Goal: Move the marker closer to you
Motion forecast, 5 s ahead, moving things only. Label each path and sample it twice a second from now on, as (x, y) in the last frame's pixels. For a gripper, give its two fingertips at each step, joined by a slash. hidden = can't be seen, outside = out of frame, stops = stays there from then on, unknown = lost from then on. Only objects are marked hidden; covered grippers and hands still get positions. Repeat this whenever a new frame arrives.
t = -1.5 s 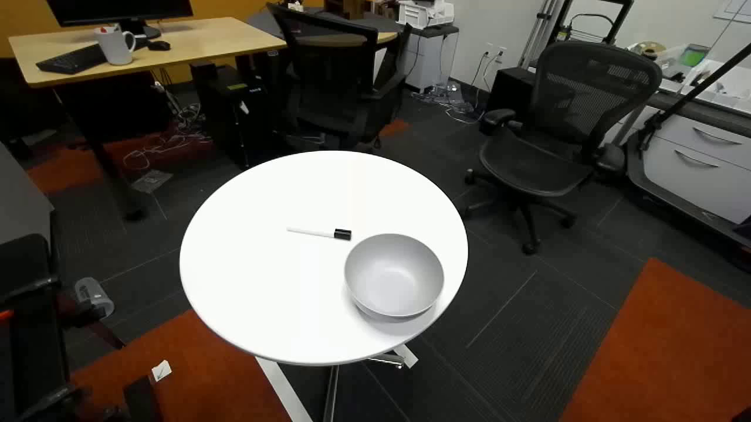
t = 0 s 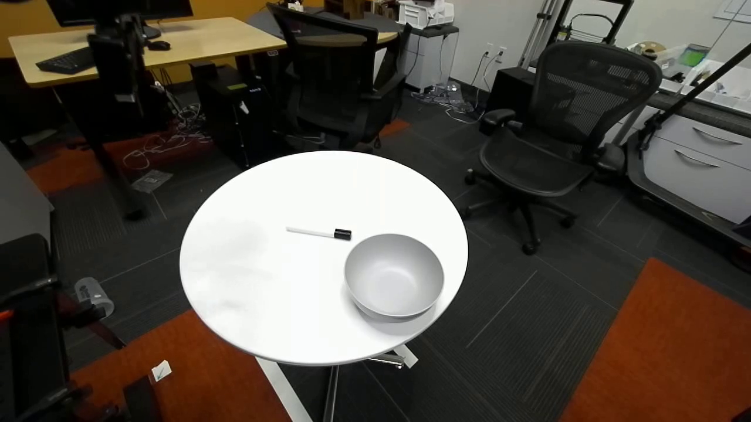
white marker with black cap: (319, 232) (319, 232) (319, 232) (319, 232) (319, 232) (319, 232) (319, 232) (317, 231) (312, 229) (306, 226) (293, 223)
gripper: (137, 112)/(141, 80) (230, 146)/(243, 114) (277, 178)/(292, 148) (293, 203)/(306, 176) (299, 224)/(312, 198) (304, 231)/(317, 205) (304, 238)/(317, 212) (310, 233)/(318, 217) (314, 227)/(317, 222) (314, 222)/(317, 216) (276, 238)/(280, 232)

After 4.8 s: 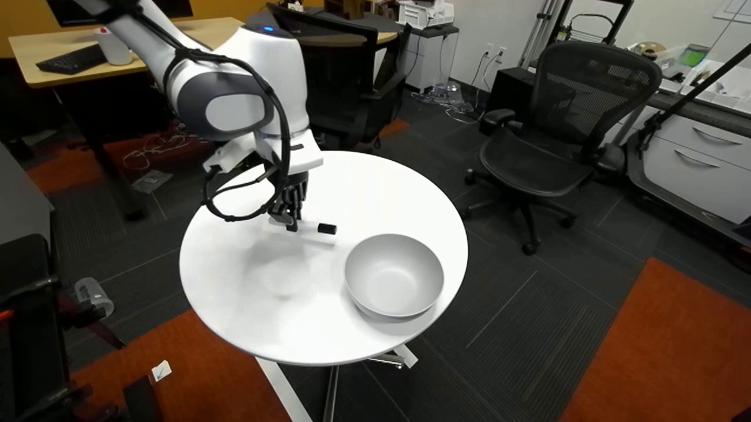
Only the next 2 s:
white marker with black cap: (303, 225) (279, 219) (256, 213) (237, 217) (232, 236)
gripper: (294, 228)/(298, 222) (259, 245)/(263, 238) (249, 219)/(249, 212) (229, 224)/(227, 217) (222, 233)/(221, 227)

